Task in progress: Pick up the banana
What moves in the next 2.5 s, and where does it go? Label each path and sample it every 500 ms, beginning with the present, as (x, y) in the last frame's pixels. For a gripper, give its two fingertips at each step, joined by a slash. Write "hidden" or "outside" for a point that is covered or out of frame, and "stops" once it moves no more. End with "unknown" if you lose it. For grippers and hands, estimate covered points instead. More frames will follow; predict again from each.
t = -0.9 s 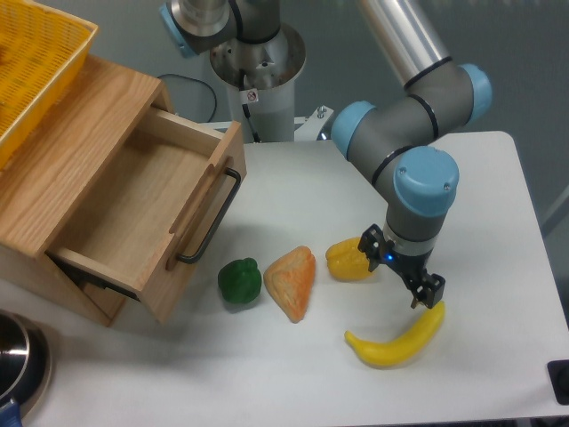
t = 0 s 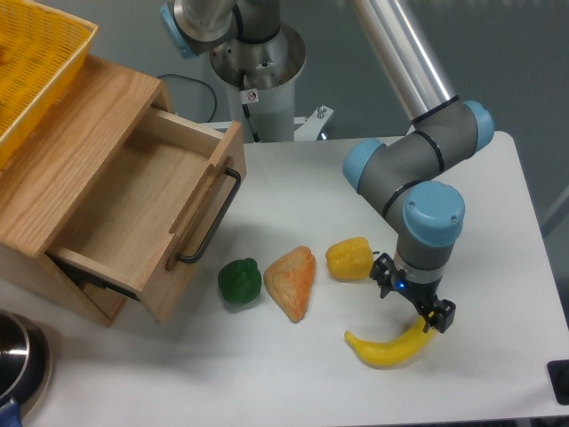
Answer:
yellow banana: (399, 343) (399, 343) (399, 343) (396, 336) (389, 320) (383, 308)
robot gripper: (383, 296)/(426, 331) (397, 298)/(436, 331) (410, 300)/(446, 331) (417, 296)/(448, 323) (415, 284)/(439, 305) (413, 275)/(432, 291)

